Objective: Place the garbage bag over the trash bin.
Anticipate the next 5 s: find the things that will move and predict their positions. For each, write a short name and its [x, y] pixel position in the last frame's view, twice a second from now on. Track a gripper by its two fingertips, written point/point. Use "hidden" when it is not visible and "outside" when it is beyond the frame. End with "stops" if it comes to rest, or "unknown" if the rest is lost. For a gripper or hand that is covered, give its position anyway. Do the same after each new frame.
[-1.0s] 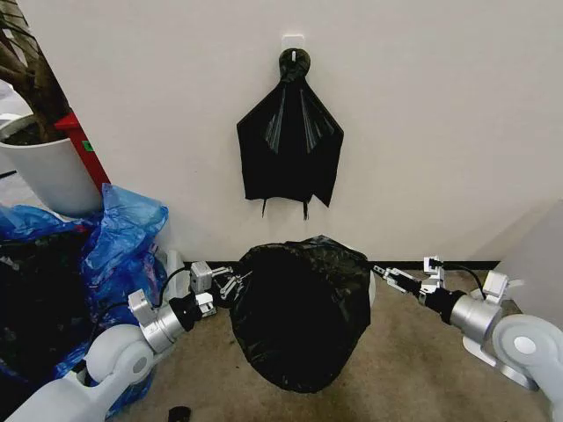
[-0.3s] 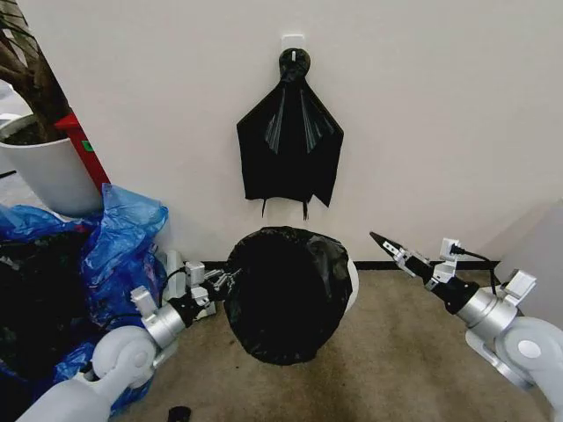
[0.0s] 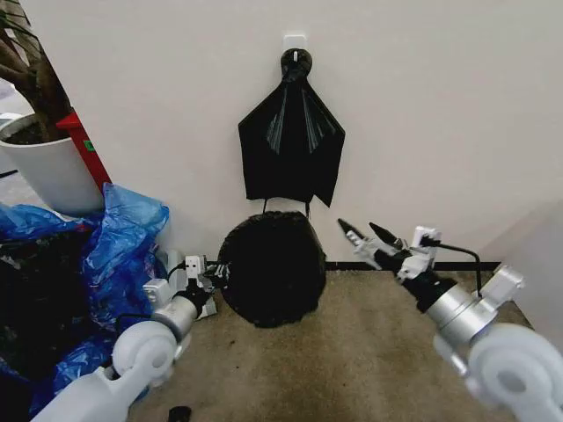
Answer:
black garbage bag: [272, 268] [286, 296] [294, 293] [300, 289] [301, 289] [307, 292] [316, 295] [324, 298] [321, 299] [308, 298] [285, 296]
white trash bin: [273, 272] [286, 299] [294, 296] [300, 294] [301, 293] [307, 296] [316, 299] [324, 302] [321, 303] [308, 301] [285, 299]
robot's left gripper: [232, 255]/[232, 255] [246, 273]/[246, 273] [253, 267]/[253, 267] [257, 259]/[257, 260] [258, 259]/[258, 259] [264, 258]/[264, 258] [273, 261]/[273, 261] [277, 263]/[277, 263] [277, 264]/[277, 264] [263, 257]/[263, 257] [243, 274]/[243, 274]
robot's right gripper: [368, 222]/[345, 220] [303, 278]/[279, 284] [289, 296]/[287, 296] [301, 304]/[300, 304] [296, 284]/[296, 284] [302, 283]/[302, 283] [312, 268]/[312, 268] [313, 267]/[313, 267] [287, 270]/[287, 270] [291, 274]/[291, 274] [305, 259]/[304, 259]

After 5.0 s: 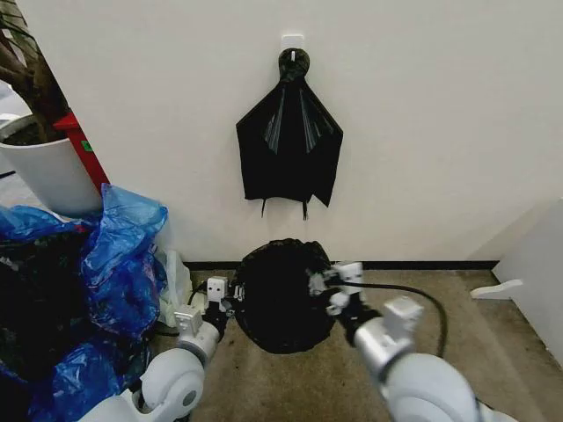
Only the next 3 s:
black garbage bag: [285, 296] [294, 314] [291, 323] [295, 324] [299, 326] stops
white trash bin: [285, 299] [294, 315] [291, 324] [295, 325] [299, 326] stops
robot's left gripper: [243, 274]/[243, 274] [249, 297]/[249, 297] [247, 307]/[248, 307] [252, 314]/[252, 314] [255, 315]/[263, 313] [242, 312]/[267, 307] [236, 278]/[268, 277]
robot's right gripper: [305, 259]/[304, 259] [374, 253]/[352, 258] [403, 268]/[364, 273] [400, 261]/[361, 266] [394, 254]/[355, 259] [391, 246]/[351, 252] [399, 247]/[358, 254]

